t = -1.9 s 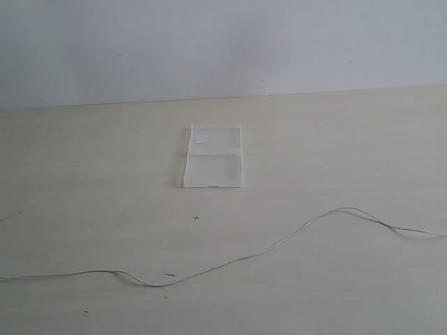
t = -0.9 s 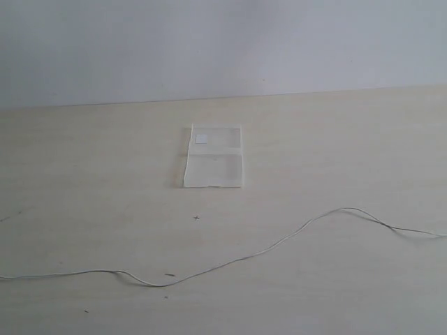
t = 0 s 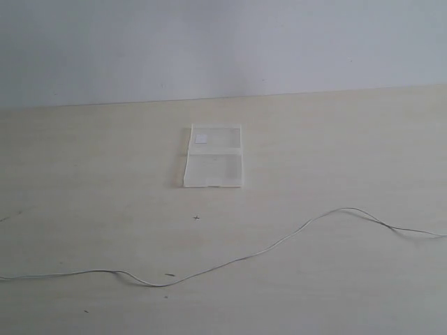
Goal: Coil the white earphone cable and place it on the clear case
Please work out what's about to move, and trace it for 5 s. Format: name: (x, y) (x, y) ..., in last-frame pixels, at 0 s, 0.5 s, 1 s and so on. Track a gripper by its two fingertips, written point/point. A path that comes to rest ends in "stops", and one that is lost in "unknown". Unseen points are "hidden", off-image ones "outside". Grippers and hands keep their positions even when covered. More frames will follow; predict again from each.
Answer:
white earphone cable: (223, 264) (223, 264) (223, 264) (223, 264) (223, 264) (223, 264) (223, 264) (223, 264) (222, 263) (212, 232) (173, 167)
robot's right gripper: outside outside (273, 110)/(274, 110) (145, 200)/(145, 200) (134, 281)/(150, 252) (122, 282)/(140, 254) (118, 289)/(136, 260) (119, 292)/(139, 264) (146, 269)/(147, 268) (138, 226)/(138, 225) outside

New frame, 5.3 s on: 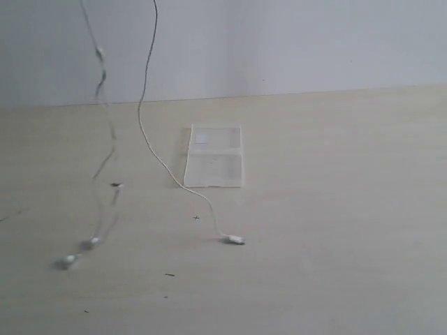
white earphone cable: (133, 136) (219, 131) (200, 129) (182, 127) (222, 124) (163, 121) (210, 117) (183, 118) (158, 114) (174, 115) (163, 114)
robot's left gripper: outside outside outside outside outside (58, 147)/(59, 147) (107, 148)/(128, 161) (139, 135)/(164, 165) (139, 131)/(167, 151) (174, 126)/(201, 149) (188, 131)/(216, 147)

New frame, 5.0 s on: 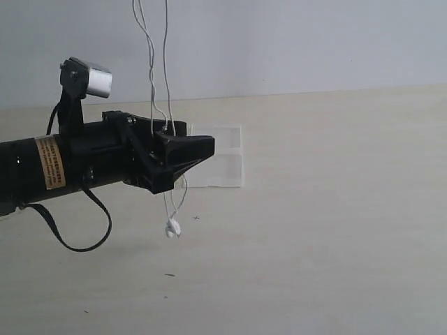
white earphone cable: (163, 114) (187, 116) (201, 118) (188, 119) (192, 119) (200, 117) (204, 115) (196, 114) (177, 97) (165, 81) (156, 101)
robot's left gripper: (188, 131)/(216, 147) (187, 120)/(217, 135) (219, 108)/(219, 109) (214, 111)/(218, 113) (213, 114)/(214, 115) (215, 102)/(216, 103) (219, 73)/(220, 73) (223, 72)/(224, 73) (154, 10)/(155, 11) outside (137, 4)/(138, 4)
robot's right gripper: outside outside outside outside outside outside outside outside outside (285, 2)/(286, 1) (210, 101)/(214, 98)

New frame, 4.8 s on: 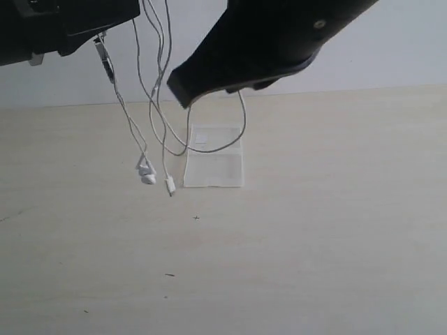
white earphone cable: (161, 98) (150, 105) (129, 82) (124, 80) (120, 78) (98, 77) (80, 64) (84, 72) (78, 66) (85, 73) (78, 71)
robot's left gripper: (137, 1)/(138, 1) (124, 9)/(125, 9) outside outside outside outside outside outside outside outside outside
robot's right gripper: (224, 84)/(225, 83) (193, 90)/(239, 61) (208, 38)/(269, 9) (165, 51)/(236, 19) (104, 111)/(165, 65) (69, 88)/(132, 51) (56, 66)/(121, 33) (52, 61)/(118, 31) (50, 71)/(116, 45) (15, 68)/(86, 37) (14, 60)/(84, 30)

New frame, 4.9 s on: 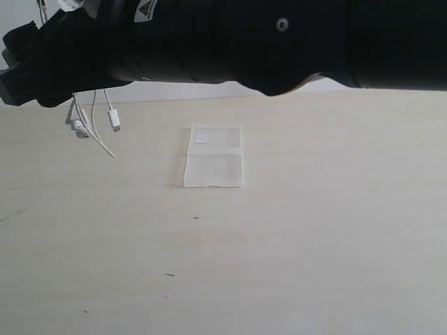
white earphone cable: (80, 70) (73, 78) (77, 78) (123, 76) (135, 81) (125, 81) (116, 80) (108, 76) (113, 81) (113, 79) (123, 73)
robot's right gripper: (13, 61)/(85, 30) (33, 63)/(71, 46) (53, 59)/(55, 58) (106, 64)/(107, 63) (141, 69)/(142, 68) (119, 53)/(121, 52) (104, 44)/(106, 43) (80, 71)/(119, 53) (72, 85)/(121, 63) (75, 82)/(124, 61) (101, 63)/(104, 62)

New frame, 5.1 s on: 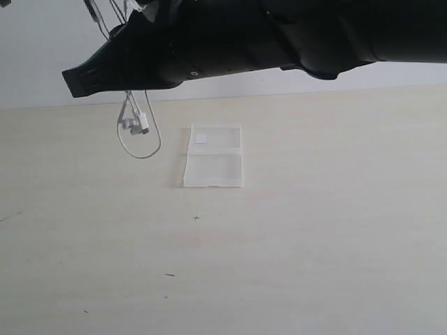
white earphone cable: (126, 71) (133, 80) (158, 83) (185, 63) (207, 51) (198, 52) (196, 50) (201, 49) (208, 52) (217, 54) (219, 54)
robot's left gripper: outside outside outside outside (119, 20)/(120, 20) (135, 20)/(139, 23) (136, 36)/(144, 41) (136, 59)/(137, 60) (154, 81)/(155, 81) (156, 91)/(157, 92) (158, 87)/(158, 88)
robot's right gripper: (102, 64)/(102, 63) (105, 75)/(106, 75) (139, 87)/(139, 86) (180, 51)/(180, 50) outside (193, 16)/(194, 16) (206, 16)/(206, 15) (211, 18)/(212, 17) outside (233, 19)/(234, 18) (232, 3)/(233, 2)

